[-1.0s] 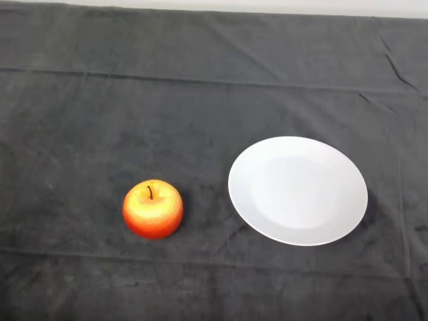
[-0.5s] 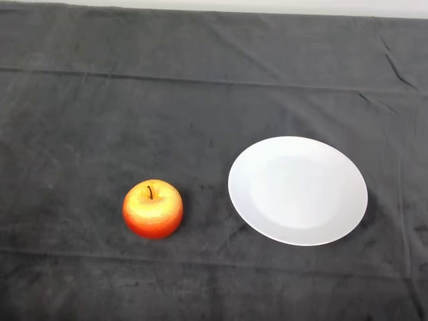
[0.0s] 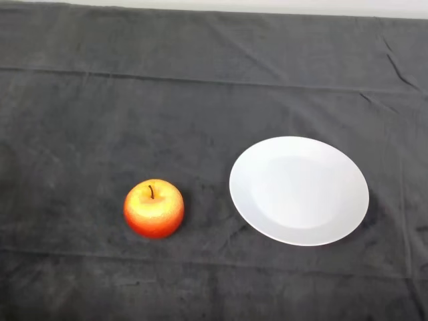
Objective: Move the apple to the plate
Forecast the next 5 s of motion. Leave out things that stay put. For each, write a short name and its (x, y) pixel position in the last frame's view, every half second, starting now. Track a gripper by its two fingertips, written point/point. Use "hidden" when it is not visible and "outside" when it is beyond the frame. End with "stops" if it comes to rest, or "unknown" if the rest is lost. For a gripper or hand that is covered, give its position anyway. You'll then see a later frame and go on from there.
red and yellow apple: (152, 209) (152, 209) (152, 209) (152, 209) (152, 209) (145, 205) (144, 199) (143, 195) (163, 140) (209, 148) (248, 148)
black robot gripper: outside outside (80, 124)/(0, 13) (163, 163)/(43, 23) (217, 207)/(140, 60) (207, 226)/(144, 87) (184, 239)/(144, 109) (183, 219)/(180, 174) (195, 165)/(197, 118) (245, 170)/(241, 124) (282, 173)/(282, 125)

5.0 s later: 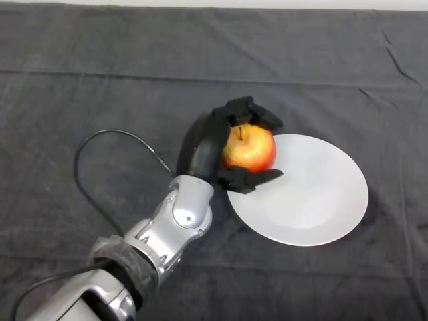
red and yellow apple: (248, 148) (280, 165) (292, 181) (296, 184) (300, 188) stops
black robot gripper: (282, 173)/(282, 125) (313, 193)/(317, 145) (324, 211)/(331, 162) (326, 225)/(311, 87) (257, 154)/(213, 7) (131, 107)/(3, 0) outside outside outside outside outside

